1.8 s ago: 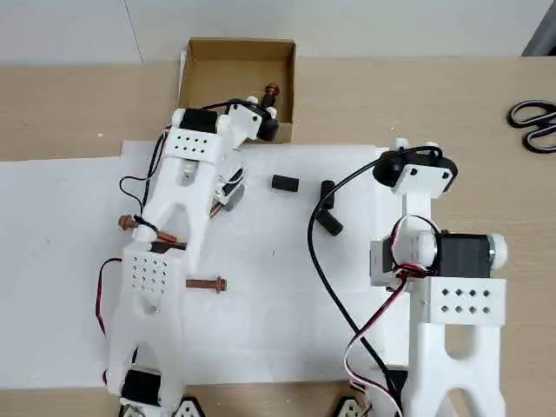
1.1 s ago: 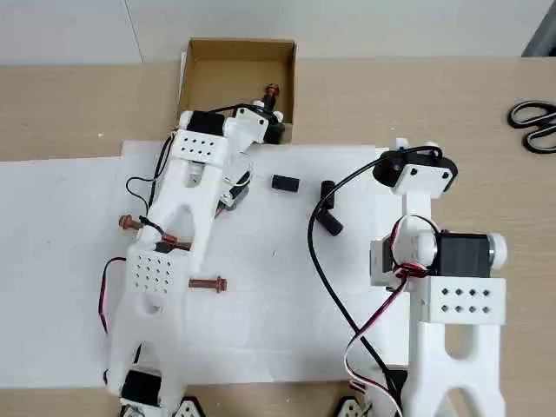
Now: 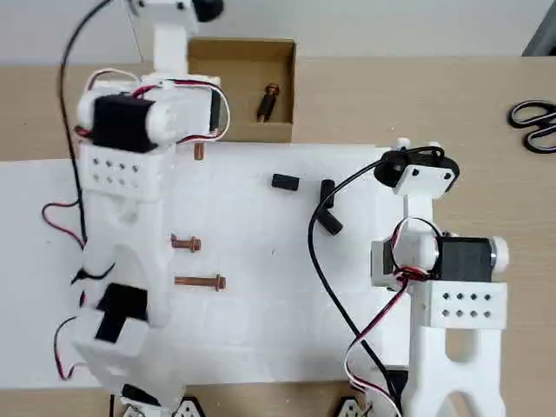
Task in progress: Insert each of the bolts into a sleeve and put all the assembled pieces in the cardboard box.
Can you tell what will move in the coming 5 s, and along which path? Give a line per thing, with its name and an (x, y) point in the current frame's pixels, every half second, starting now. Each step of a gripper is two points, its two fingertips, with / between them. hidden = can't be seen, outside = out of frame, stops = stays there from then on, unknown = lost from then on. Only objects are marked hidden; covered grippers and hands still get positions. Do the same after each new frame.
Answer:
copper bolt: (199, 126) (180, 149) (192, 189) (212, 214) (236, 230) (241, 237) (241, 228) (241, 229) (243, 230) (244, 235) (244, 248)
black sleeve: hidden hidden (330, 252) (312, 261) (282, 277) (275, 281) (269, 279) (268, 270) (268, 271) (265, 275) (263, 277)
left gripper: (190, 111)/(203, 112) (172, 127)/(190, 127) (174, 164)/(194, 160) (191, 190)/(212, 185) (217, 208)/(239, 205) (221, 216)/(244, 213) (219, 208)/(242, 203) (218, 208)/(242, 204) (222, 208)/(244, 204) (224, 213)/(246, 209) (221, 230)/(243, 227)
right gripper: (389, 251)/(405, 251) (362, 266)/(379, 260) (329, 254)/(349, 245) (297, 260)/(319, 248) (266, 278)/(288, 263) (259, 283)/(280, 267) (253, 280)/(274, 266) (249, 266)/(270, 251) (249, 267)/(270, 252) (246, 272)/(267, 255) (244, 275)/(265, 257)

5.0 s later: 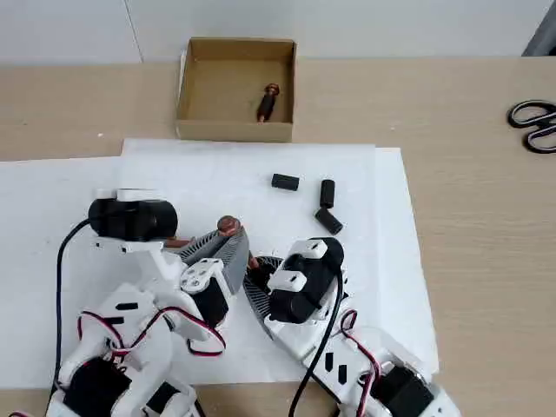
copper bolt: (243, 248) (251, 258) (258, 268) (265, 266) (271, 263) (280, 258) (304, 230) (298, 150) hidden hidden hidden
black sleeve: (262, 277) (264, 277) (267, 277) (271, 272) (275, 268) (282, 260) (305, 233) (299, 155) hidden hidden hidden
left gripper: (221, 229)/(242, 227) (230, 239)/(252, 238) (240, 250)/(262, 249) (217, 230)/(235, 230) (193, 209)/(205, 208) (162, 186)/(170, 186) (103, 179)/(112, 178) (102, 185)/(110, 184) (102, 186)/(110, 184) (103, 195)/(112, 193) (100, 205)/(109, 203)
right gripper: (244, 275)/(265, 257) (248, 275)/(267, 257) (252, 275)/(270, 256) (255, 269)/(275, 252) (259, 263)/(280, 247) (264, 254)/(288, 240) (289, 227)/(312, 218) (284, 154)/(305, 145) (259, 93)/(275, 87) (252, 58)/(267, 53) (249, 55)/(271, 49)

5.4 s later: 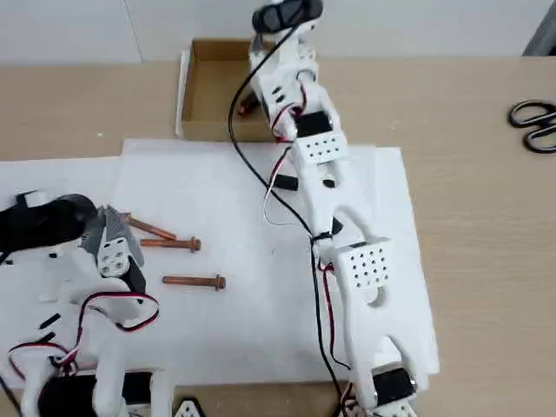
black sleeve: (328, 222) (328, 222) (328, 222) (328, 222) (328, 222) (328, 222) (328, 222) (328, 222) (328, 222) (324, 228) (319, 233)
left gripper: (101, 207)/(109, 205) (102, 210)/(111, 209) (99, 210)/(107, 209) (93, 212)/(102, 211) (92, 213)/(101, 211) (89, 208)/(98, 207) (87, 204)/(96, 203) (86, 201)/(95, 200) (84, 198)/(93, 196) (82, 196)/(91, 194) (94, 203)/(103, 203)
right gripper: (255, 37)/(279, 33) (267, 38)/(289, 36) (281, 94)/(302, 93) (277, 146)/(298, 146) (283, 175)/(303, 170) (288, 184)/(309, 182) (296, 188)/(317, 187) (304, 191)/(326, 191) (312, 195)/(335, 195) (314, 193)/(332, 193) (349, 203)/(365, 204)

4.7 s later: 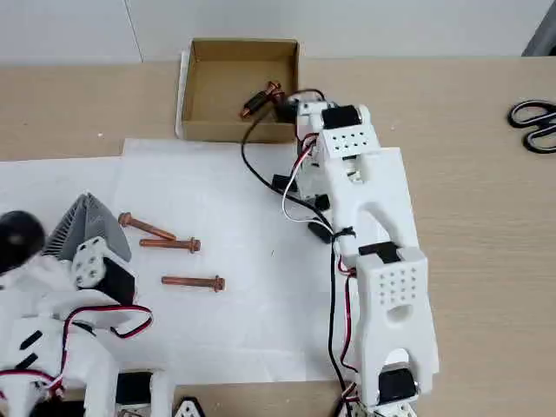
black sleeve: (322, 230) (317, 235) (311, 240) stops
left gripper: (82, 195)/(90, 194) (102, 208)/(111, 209) (122, 222)/(131, 225) (157, 251)/(163, 257) (177, 271)/(180, 279) (182, 277)/(182, 285) (189, 278)/(188, 287) (196, 276)/(195, 288) (198, 274)/(198, 291) stops
right gripper: (315, 193)/(331, 192) (372, 210)/(387, 212) (429, 228)/(443, 233) (453, 237)/(467, 243) (455, 247)/(469, 254) (457, 257)/(470, 264) (458, 259)/(471, 266) (454, 268)/(468, 274) (447, 279)/(462, 284) stops

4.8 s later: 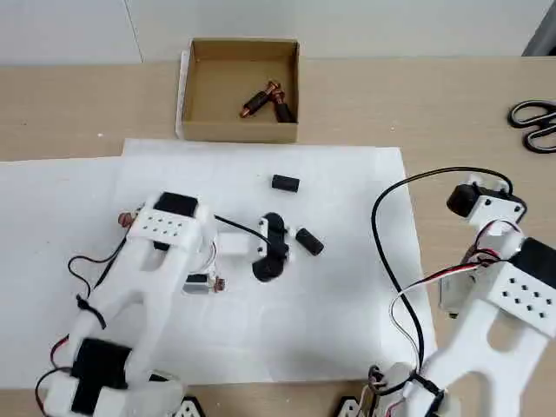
copper bolt: (195, 282) (195, 282) hidden hidden hidden (185, 249) (154, 235) (150, 233) (162, 229) (195, 222) (224, 220)
black sleeve: hidden hidden hidden hidden hidden hidden hidden hidden (282, 260) (267, 265) (259, 268)
left gripper: (200, 270)/(199, 292) (200, 273)/(199, 296) (202, 275)/(202, 299) (204, 277)/(203, 288) (201, 245)/(201, 256) (191, 234)/(201, 247) (148, 210)/(165, 213) (130, 214)/(152, 211) (135, 212)/(159, 206) (169, 204)/(193, 198) (200, 200)/(223, 194)
right gripper: (447, 280)/(462, 285) (447, 280)/(462, 285) (447, 280)/(462, 285) (447, 280)/(462, 285) (449, 281)/(465, 285) (414, 272)/(430, 270) (347, 275)/(362, 267) (302, 267)/(320, 256) (268, 265)/(289, 252) (254, 271)/(275, 257) (246, 274)/(268, 259)

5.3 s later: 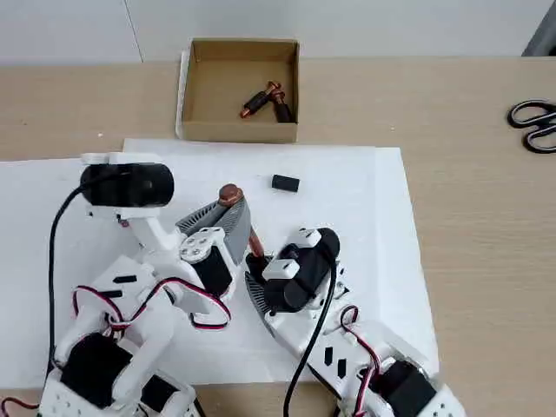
copper bolt: (243, 222) (245, 226) (247, 232) (254, 247) (258, 264) (262, 268) (266, 271) (270, 266) (285, 255) (301, 218) (311, 171)
black sleeve: (258, 267) (259, 266) (260, 266) (263, 269) (263, 271) (263, 271) (265, 273) (270, 269) (285, 258) (301, 221) (311, 174)
left gripper: (222, 201)/(243, 196) (224, 204)/(246, 201) (227, 210)/(249, 208) (235, 226)/(256, 226) (239, 247)/(261, 251) (245, 253)/(265, 264) (247, 256)/(271, 285) (235, 244)/(256, 269) (156, 205)/(171, 214) (84, 186)/(94, 185) (46, 192)/(56, 190)
right gripper: (245, 272)/(267, 257) (245, 271)/(267, 257) (247, 272)/(268, 256) (250, 274)/(270, 256) (252, 273)/(271, 256) (251, 274)/(272, 260) (253, 272)/(275, 258) (255, 265)/(280, 248) (271, 257)/(293, 244) (287, 222)/(309, 213) (296, 177)/(321, 171)

